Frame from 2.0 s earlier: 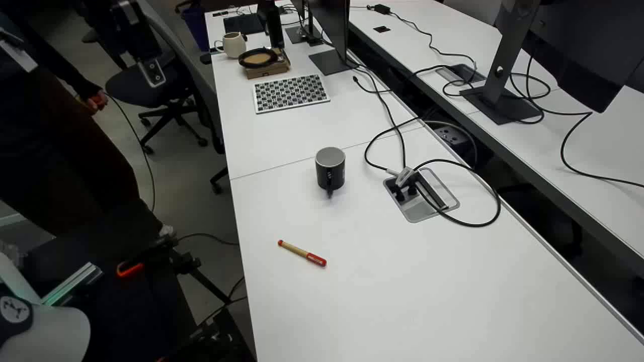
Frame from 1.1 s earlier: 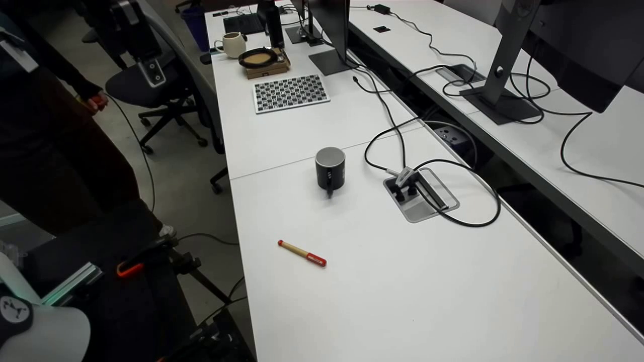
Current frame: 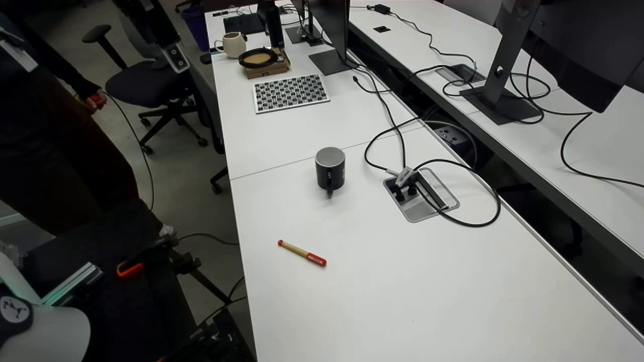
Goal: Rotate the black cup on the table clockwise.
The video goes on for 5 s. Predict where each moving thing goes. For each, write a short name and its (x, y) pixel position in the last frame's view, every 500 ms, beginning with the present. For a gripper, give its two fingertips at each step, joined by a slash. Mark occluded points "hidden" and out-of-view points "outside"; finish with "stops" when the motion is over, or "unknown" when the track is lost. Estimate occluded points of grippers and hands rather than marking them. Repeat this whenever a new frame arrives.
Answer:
gripper: (183, 70)/(156, 43) (219, 81)/(197, 66) (243, 91)/(225, 78) (243, 100)/(223, 85) (247, 121)/(225, 105) (266, 125)/(245, 114) (277, 136)/(257, 125) (279, 139)/(260, 127) (298, 155)/(282, 141) (318, 163)/(304, 148) (334, 166)/(321, 151)

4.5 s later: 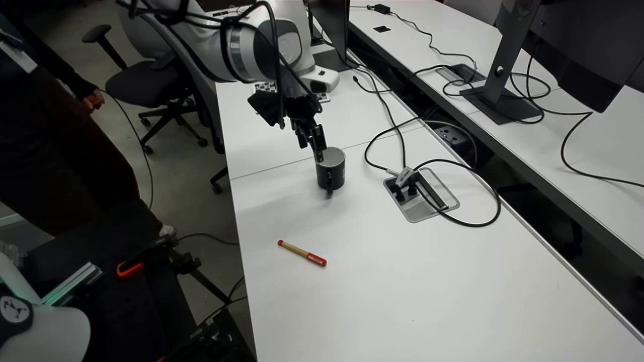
gripper: (319, 163)/(305, 149) (335, 166)/(322, 151) (336, 174)/(326, 156) (336, 183)/(328, 163) (332, 180)/(328, 169) (330, 175)/(329, 172) (325, 173)/(325, 170) (319, 170)/(320, 167) (314, 168)/(316, 166) stops

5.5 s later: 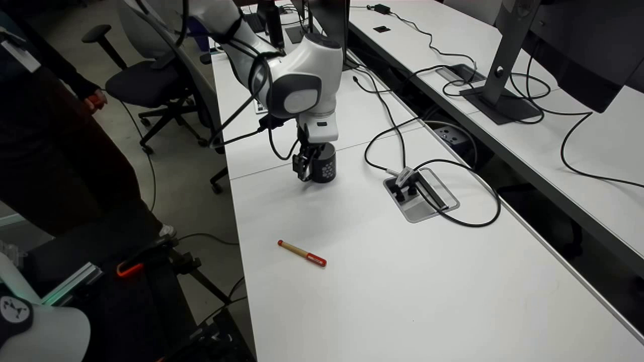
gripper: (302, 179)/(313, 166) (307, 170)/(319, 151) (320, 164)/(320, 142) (326, 168)/(315, 147) (329, 170)/(314, 150) (330, 166)/(318, 151) (328, 162)/(326, 158) (329, 162)/(327, 160) (327, 163)/(327, 161) (316, 165)/(317, 163) (311, 166)/(312, 165)

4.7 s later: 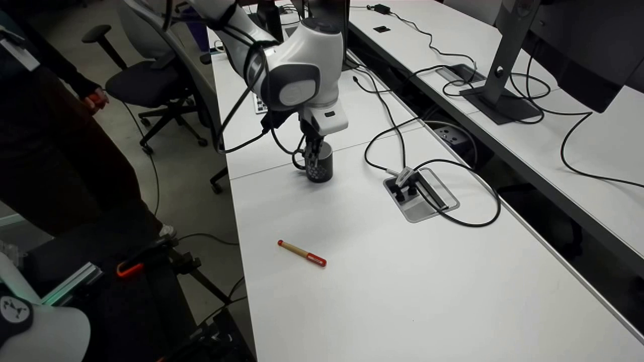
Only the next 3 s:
gripper: (313, 165)/(314, 164) (311, 168)/(313, 167) (311, 172)/(313, 171) (306, 174)/(317, 167) (301, 165)/(322, 147) (298, 134)/(311, 112) (296, 114)/(296, 93)

